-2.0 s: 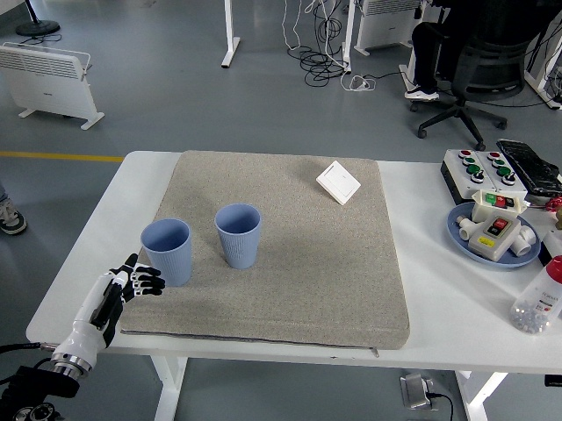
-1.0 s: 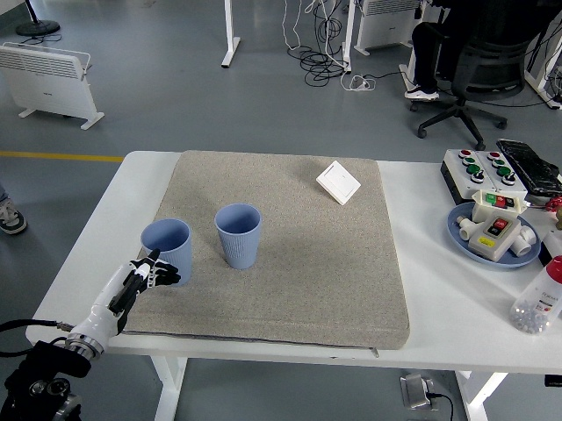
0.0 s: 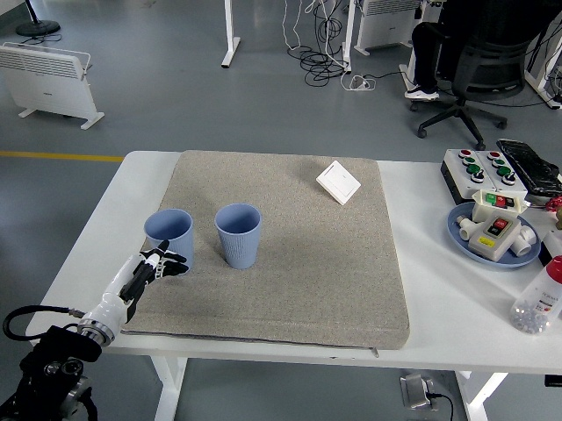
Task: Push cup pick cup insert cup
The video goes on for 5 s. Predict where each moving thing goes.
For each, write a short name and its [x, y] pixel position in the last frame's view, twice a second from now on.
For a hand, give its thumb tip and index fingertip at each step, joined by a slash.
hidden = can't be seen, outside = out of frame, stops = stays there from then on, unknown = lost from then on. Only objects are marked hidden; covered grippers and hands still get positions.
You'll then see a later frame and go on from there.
blue ribbed cup: [170, 241] [172, 235] [177, 228] [177, 225] [177, 219] [178, 216] stops
white and black robot hand: [167, 242]/[185, 260] [171, 232]/[189, 251] [183, 225]/[198, 244] [189, 226]/[202, 245] [188, 220]/[201, 238] [191, 214]/[202, 233] [189, 217]/[201, 235] [180, 203]/[194, 212] [203, 187]/[219, 154] [256, 239]/[254, 180] [264, 254]/[265, 197]

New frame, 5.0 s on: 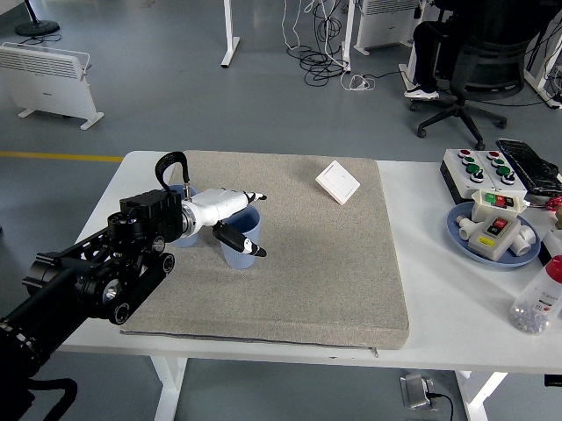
blue ribbed cup: [238, 235] [238, 235] [237, 237] [237, 236] [241, 225] [225, 189] [192, 163] [180, 167] [173, 169] [169, 171] [168, 174]
white and black robot hand: [264, 254]/[265, 197] [247, 253]/[251, 203] [249, 253]/[252, 207] [246, 250]/[252, 206] [248, 239]/[256, 193] [233, 204]/[240, 155] [202, 178]/[207, 129] [191, 180]/[194, 133] [184, 180]/[185, 135] [181, 183]/[181, 138] [179, 185]/[179, 141]

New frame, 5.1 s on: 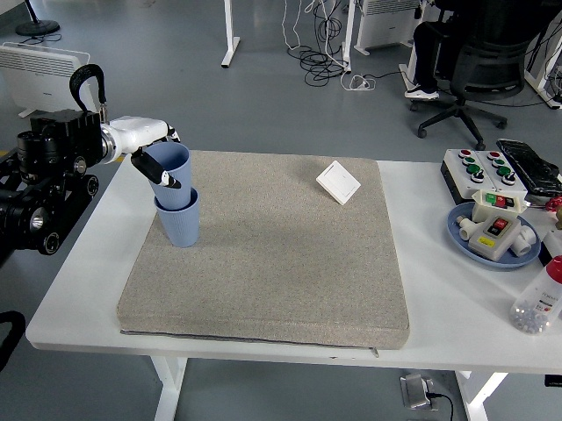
blue ribbed cup: [168, 175] [169, 176] [177, 208] stops
white and black robot hand: [179, 186]/[179, 141] [181, 189]/[182, 144] [189, 190]/[184, 133] [185, 129]/[158, 87] [122, 87]/[126, 84] [68, 127]/[96, 125] [39, 207]/[72, 199] [36, 224]/[68, 216] [54, 232]/[84, 227] stops

